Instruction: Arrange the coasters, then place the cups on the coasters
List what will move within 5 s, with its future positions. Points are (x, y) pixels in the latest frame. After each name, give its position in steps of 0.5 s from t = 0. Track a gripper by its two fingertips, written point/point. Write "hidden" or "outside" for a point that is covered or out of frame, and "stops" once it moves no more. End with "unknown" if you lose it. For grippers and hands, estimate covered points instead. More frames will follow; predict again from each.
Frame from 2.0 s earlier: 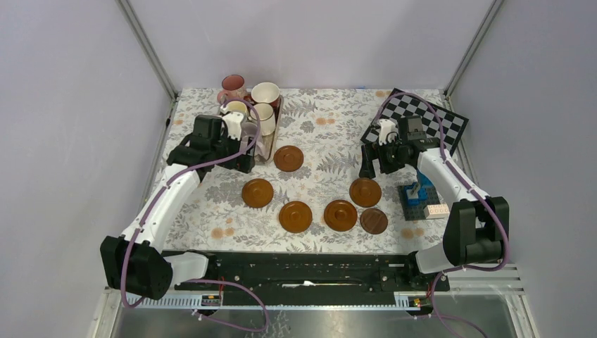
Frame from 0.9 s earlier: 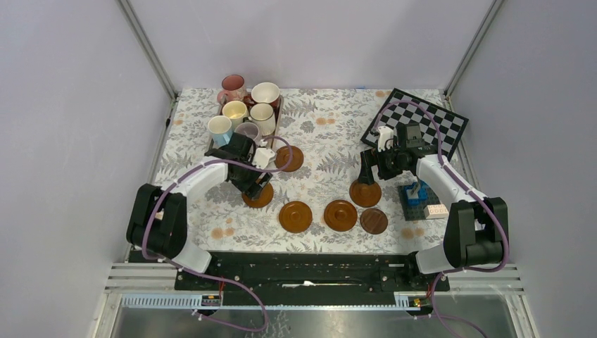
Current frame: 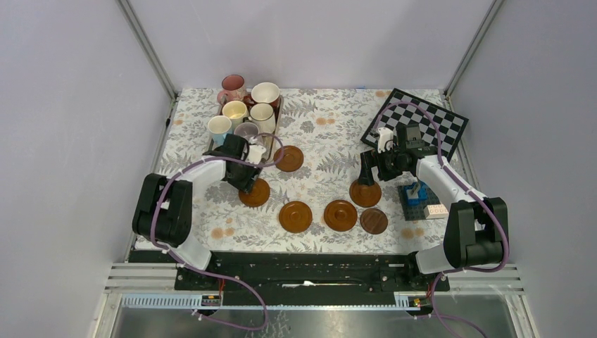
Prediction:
brown wooden coaster: (254, 192) (218, 191) (208, 193) (208, 193) hidden hidden (208, 193) stops
brown wooden coaster: (295, 217) (295, 217) (295, 217) (295, 217) (295, 217) (295, 217) (268, 201) (249, 195) (243, 194) stops
robot's left gripper: (241, 185)/(250, 191) (205, 189)/(213, 191) (192, 190)/(205, 194) (234, 163)/(248, 175) (282, 196)/(289, 214) (288, 201)/(293, 213) (257, 190)/(263, 198) (238, 185)/(245, 193) (233, 185)/(240, 193) (231, 182)/(242, 194) (272, 163)/(281, 175)

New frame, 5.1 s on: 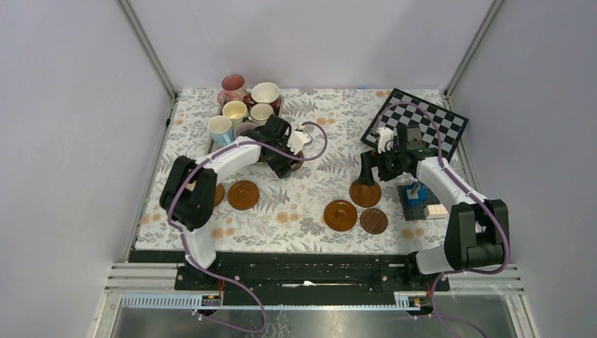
brown wooden coaster: (288, 159) (288, 159) (287, 172) (284, 189) (281, 195) stops
brown wooden coaster: (340, 216) (340, 216) (340, 216) (340, 216) (340, 216) (340, 216) (340, 215) (339, 215) (326, 206) (317, 200) (316, 200)
robot's left gripper: (279, 164)/(288, 175) (289, 160)/(298, 172) (292, 172)/(297, 181) (286, 199)/(289, 208) (281, 203)/(285, 214) (306, 190)/(311, 205) (332, 203)/(338, 218) (335, 202)/(338, 211) (315, 187)/(319, 194) (309, 188)/(314, 196) (308, 171)/(318, 184)
robot's right gripper: (358, 182)/(378, 174) (358, 182)/(378, 174) (358, 182)/(378, 174) (358, 182)/(378, 174) (358, 182)/(378, 174) (360, 180)/(380, 173) (371, 174)/(393, 168) (373, 171)/(395, 166) (371, 172)/(392, 167) (370, 175)/(390, 169) (363, 178)/(382, 170)

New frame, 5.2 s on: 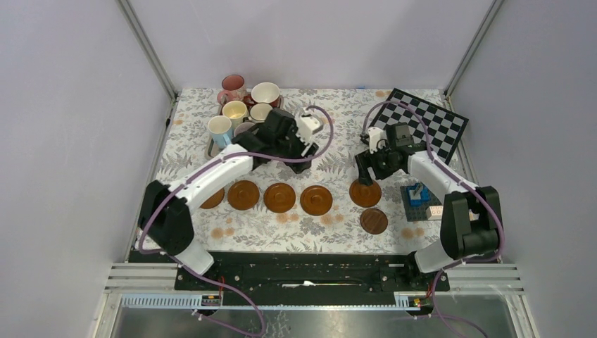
brown wooden coaster: (365, 192) (365, 192) (358, 196) (353, 198) stops
small dark wooden coaster: (373, 221) (373, 221) (373, 221) (373, 221) (373, 221) (373, 221) (376, 219) (381, 209) (382, 202) stops
robot's left gripper: (299, 153)/(310, 166) (282, 151)/(296, 164) (280, 151)/(294, 163) (280, 152)/(293, 164) (280, 152)/(293, 165) (279, 152)/(292, 164) (278, 152)/(292, 163) (277, 151)/(291, 162) (272, 151)/(287, 161) (268, 149)/(283, 158) (265, 147)/(280, 156)
robot's right gripper: (359, 182)/(376, 173) (363, 189)/(377, 181) (360, 190)/(368, 184) (357, 192)/(362, 187) (359, 199)/(367, 189) (369, 212)/(377, 201) (378, 214)/(384, 204) (385, 200)/(391, 191) (383, 191)/(389, 183) (365, 184)/(373, 175) (354, 191)/(363, 182)

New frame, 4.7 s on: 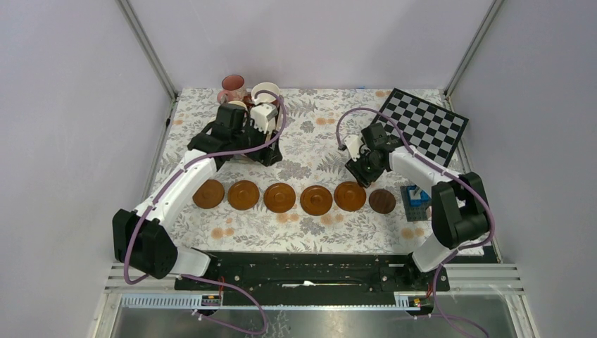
robot's left gripper: (267, 148)/(282, 157) (265, 148)/(279, 156) (262, 149)/(277, 158) (262, 150)/(277, 159) (262, 151)/(277, 159) (262, 151)/(277, 159) (266, 141)/(282, 148) (276, 137)/(293, 142) (269, 138)/(282, 140) (271, 137)/(281, 138) (276, 137)/(279, 138)
robot's right gripper: (360, 185)/(368, 177) (353, 192)/(361, 182) (348, 193)/(357, 182) (350, 199)/(358, 188) (352, 199)/(358, 189) (354, 200)/(361, 190) (350, 187)/(360, 174) (354, 172)/(369, 161) stops

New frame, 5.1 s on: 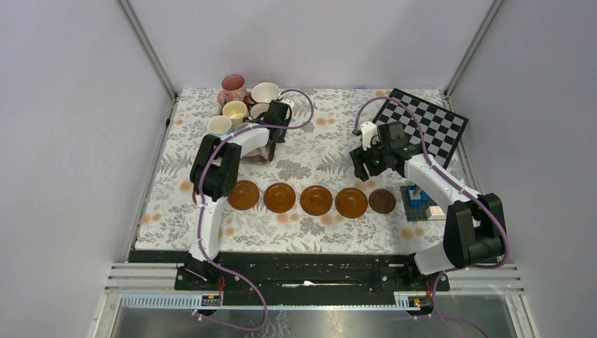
metal tray: (244, 131) (256, 133) (268, 136) stops
pink patterned mug: (232, 89) (249, 90) (267, 92) stops
red cup with white interior: (265, 95) (280, 100) (296, 107) stops
yellow mug: (235, 114) (248, 115) (261, 116) stops
white mug with dark rim: (262, 119) (273, 123) (284, 129) stops
light blue mug: (221, 131) (231, 131) (240, 131) stops
lavender mug: (249, 140) (257, 143) (263, 147) stops
robot's left gripper: (277, 137)/(280, 138) (287, 142)/(289, 144) (295, 153)/(296, 156) (293, 157)/(293, 158) (296, 144)/(303, 156) (216, 125)/(229, 123) (206, 147)/(216, 139) (208, 160)/(218, 151) (213, 164)/(222, 155) (222, 155)/(230, 148) (223, 153)/(230, 146)
robot's right gripper: (355, 175)/(370, 165) (354, 170)/(368, 161) (347, 161)/(363, 155) (339, 146)/(355, 141) (330, 127)/(345, 125) (317, 120)/(330, 120) (311, 117)/(321, 119) stops

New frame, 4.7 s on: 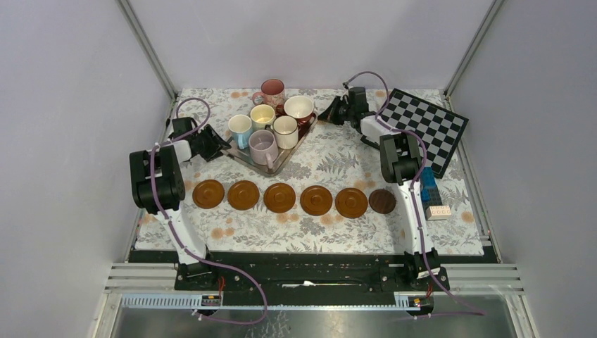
metal tray: (270, 136) (270, 136) (270, 136) (272, 138) (276, 139) (280, 138) (284, 138) (284, 138) (285, 139) (288, 141) (295, 142)
pink patterned mug: (271, 92) (271, 92) (271, 92) (279, 95) (287, 96) (295, 98) (301, 99) (301, 99) (303, 100) (310, 104) (322, 111)
red cup with white interior: (298, 109) (298, 109) (298, 109) (303, 116) (308, 120) (312, 123) (316, 126) (316, 126) (317, 128) (319, 134) (326, 142)
yellow mug: (263, 117) (263, 117) (263, 117) (267, 117) (271, 117) (277, 117) (281, 117) (281, 117) (281, 117) (286, 119) (295, 122)
white mug with dark rim: (285, 131) (285, 131) (285, 131) (285, 135) (287, 137) (289, 139) (290, 140) (290, 140) (290, 141) (290, 143) (295, 147)
light blue mug: (241, 131) (241, 130) (241, 130) (242, 127) (245, 124) (250, 121) (253, 119) (253, 119) (253, 118) (258, 116) (268, 115)
robot's left gripper: (223, 153)/(230, 147) (223, 153)/(230, 146) (223, 153)/(230, 146) (223, 147)/(229, 142) (229, 137)/(235, 133) (234, 131)/(243, 127) (222, 138)/(232, 133) (226, 148)/(235, 143) (235, 141)/(241, 138) (242, 135)/(248, 133) (253, 132)/(259, 131)
robot's right gripper: (318, 119)/(318, 119) (315, 117)/(317, 119) (316, 118)/(317, 118) (322, 126)/(322, 126) (325, 141)/(329, 145) (330, 144)/(337, 147) (335, 122)/(343, 125) (332, 127)/(337, 130) (331, 131)/(334, 133) (334, 142)/(337, 144) (340, 154)/(344, 156)

